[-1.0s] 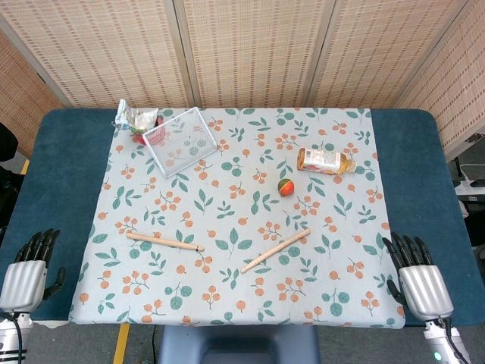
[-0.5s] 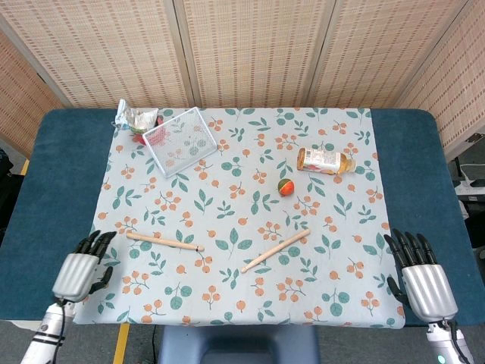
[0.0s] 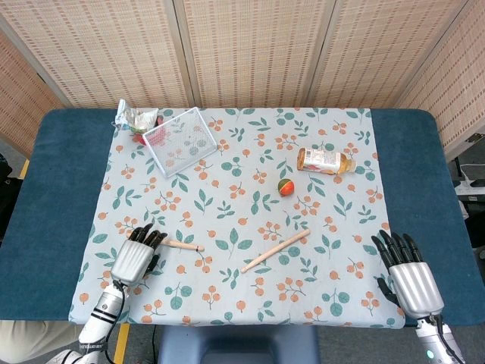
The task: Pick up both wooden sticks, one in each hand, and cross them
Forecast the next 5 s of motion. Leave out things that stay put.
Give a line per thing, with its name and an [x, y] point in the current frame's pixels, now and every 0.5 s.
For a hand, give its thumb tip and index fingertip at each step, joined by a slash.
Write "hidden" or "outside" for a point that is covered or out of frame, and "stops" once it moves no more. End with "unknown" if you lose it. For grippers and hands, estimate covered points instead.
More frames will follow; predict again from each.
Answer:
wooden drumstick: [165, 242] [165, 243] [163, 243] [162, 243] [162, 245] [161, 240] [159, 240] [149, 233] [137, 230] stops
left robot hand: [158, 256]/[166, 234] [159, 253]/[165, 236] [156, 251]/[161, 234] [154, 250]/[158, 234] [154, 250]/[159, 235] [151, 248]/[155, 235] [148, 249]/[151, 236] [138, 244]/[140, 230] [125, 241]/[127, 227] stops
right robot hand: [379, 278]/[372, 237] [381, 280]/[374, 238] [381, 281]/[374, 239] [381, 281]/[374, 239] [382, 283]/[376, 239] [382, 282]/[375, 239] [380, 282]/[373, 239] [344, 275]/[328, 238] [298, 263]/[283, 239] [289, 256]/[281, 236] [289, 258]/[282, 238]

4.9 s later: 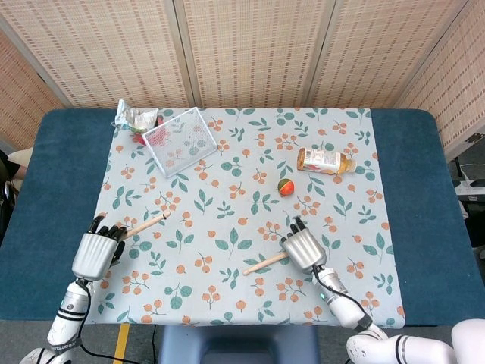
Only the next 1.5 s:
wooden drumstick: [135, 231] [136, 229] [155, 231] [186, 238]
wooden drumstick: [280, 257] [269, 252] [232, 241] [208, 240]
left robot hand: [123, 242]/[125, 227] [125, 241]/[127, 227] [143, 244]/[145, 230] [171, 251]/[173, 235]
right robot hand: [289, 258]/[282, 239] [282, 255]/[275, 236] [250, 248]/[247, 230] [228, 246]/[226, 228]

